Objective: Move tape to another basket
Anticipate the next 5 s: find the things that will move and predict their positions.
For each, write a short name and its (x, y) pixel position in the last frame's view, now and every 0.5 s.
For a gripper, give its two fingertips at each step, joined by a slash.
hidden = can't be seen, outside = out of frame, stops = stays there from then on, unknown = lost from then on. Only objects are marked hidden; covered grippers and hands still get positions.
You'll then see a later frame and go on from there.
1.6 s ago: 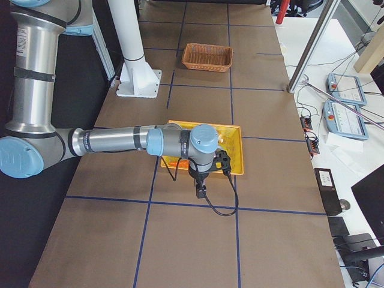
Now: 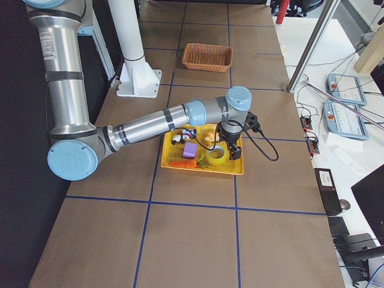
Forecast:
yellow tape roll: (216, 155) (216, 155) (216, 155) (216, 155) (216, 155) (217, 155) (218, 155) (221, 153) (228, 137) (232, 119) (228, 102)
robot's left gripper: outside/(200, 0) outside/(200, 0) outside/(201, 0) outside/(200, 0) outside/(200, 1) outside/(200, 1) outside/(200, 1) outside/(201, 0) outside outside/(218, 0) (221, 9)/(218, 12)
robot's right gripper: (221, 143)/(231, 159) (223, 139)/(232, 155) (225, 148)/(233, 163) (222, 150)/(229, 164) (217, 153)/(225, 167) (216, 155)/(223, 167) (218, 160)/(220, 163) (224, 158)/(225, 161) (230, 144)/(232, 147) (232, 124)/(233, 127) (227, 107)/(227, 110)

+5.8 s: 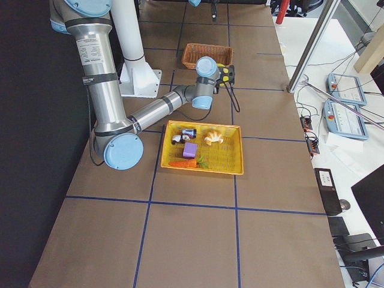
yellow tape roll: (220, 74) (209, 63) (199, 52) (189, 45) (178, 40) (173, 35) (170, 31) (167, 28) stops
robot's left gripper: (214, 23)/(213, 23) (209, 28)/(209, 23) (196, 32)/(195, 23) (186, 28)/(187, 16) (183, 24)/(185, 10) (181, 24)/(183, 9) (177, 20)/(181, 4) (173, 22)/(177, 7) (168, 24)/(173, 9) (165, 25)/(169, 10) (161, 28)/(166, 12)
robot's right gripper: (218, 82)/(218, 85) (206, 69)/(206, 73) (199, 59)/(200, 63) (193, 52)/(193, 56) (180, 47)/(181, 51) (173, 39)/(173, 42) (169, 34)/(169, 37) stops

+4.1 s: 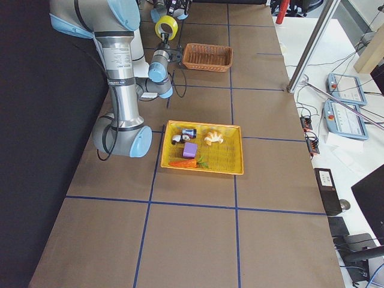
yellow tape roll: (166, 28) (166, 28) (166, 28) (165, 28) (164, 28) (164, 27) (163, 26) (165, 24) (169, 23) (179, 31) (189, 39)
robot's left gripper: (168, 24)/(173, 9) (163, 26)/(168, 11) (161, 28)/(166, 13) (162, 27)/(165, 16) (163, 25)/(164, 20) (164, 24)/(165, 21) (164, 23)/(165, 20) (166, 21)/(167, 17) (173, 19)/(173, 16) (182, 28)/(183, 25) (191, 42)/(192, 40)
robot's right gripper: (168, 34)/(168, 37) (167, 34)/(168, 37) (167, 34)/(168, 37) (167, 34)/(167, 37) (166, 34)/(166, 37) (165, 29)/(166, 40) (165, 28)/(167, 43) (165, 31)/(167, 46) (170, 34)/(172, 49) (180, 44)/(181, 60) (198, 61)/(196, 77)

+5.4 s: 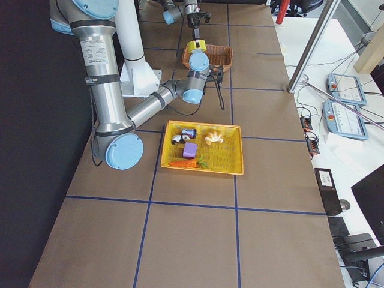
yellow tape roll: (197, 47) (202, 48) (206, 49) (206, 52) (206, 56) stops
robot's left gripper: (197, 50)/(197, 49) (203, 53)/(203, 53) (205, 55)/(205, 57) (203, 60)/(203, 62) (209, 49)/(205, 56) (218, 31)/(213, 36) (220, 9)/(216, 14) outside/(208, 3) outside/(202, 3) stops
robot's right gripper: (205, 75)/(204, 91) (209, 93)/(209, 107) (211, 109)/(216, 123) (211, 113)/(217, 127) (211, 118)/(217, 133) (206, 144)/(214, 161) (197, 171)/(202, 191) (193, 176)/(196, 197) (193, 176)/(196, 197) (192, 177)/(195, 198) (191, 179)/(194, 200)

